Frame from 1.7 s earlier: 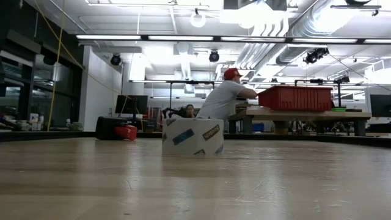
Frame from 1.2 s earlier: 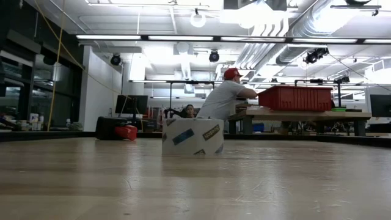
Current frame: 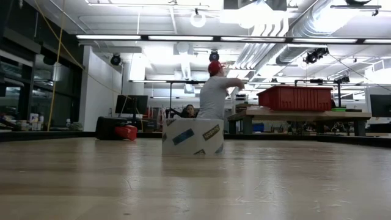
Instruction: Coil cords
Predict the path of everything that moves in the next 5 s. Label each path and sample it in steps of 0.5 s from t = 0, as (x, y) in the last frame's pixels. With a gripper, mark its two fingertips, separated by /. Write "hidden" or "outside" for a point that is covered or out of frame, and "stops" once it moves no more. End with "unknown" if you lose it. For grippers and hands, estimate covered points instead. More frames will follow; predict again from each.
coiled blue cord: hidden hidden hidden hidden hidden hidden hidden (261, 18) (228, 90) (188, 116) hidden
left gripper: outside outside outside outside outside outside outside (119, 3)/(116, 16) (125, 76)/(121, 83) (133, 106)/(128, 115) (138, 111)/(133, 119)
right gripper: outside outside outside outside outside outside outside (260, 2)/(263, 5) (231, 75)/(234, 77) (193, 106)/(196, 108) (185, 118)/(190, 121)

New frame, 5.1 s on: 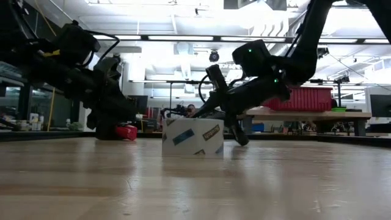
left gripper: (139, 111)/(134, 119) (152, 72)/(150, 83) (156, 35)/(156, 45) (131, 13)/(131, 16) (122, 47)/(121, 50) (113, 81)/(112, 84) (110, 83)/(109, 86) (101, 68)/(100, 71) (97, 53)/(97, 55) stops
right gripper: (185, 121)/(191, 123) (211, 97)/(219, 106) (236, 65)/(246, 78) (266, 52)/(268, 55) (273, 85)/(276, 88) (281, 118)/(284, 121) (298, 115)/(300, 118) (302, 62)/(303, 65) (301, 55)/(301, 58) stops

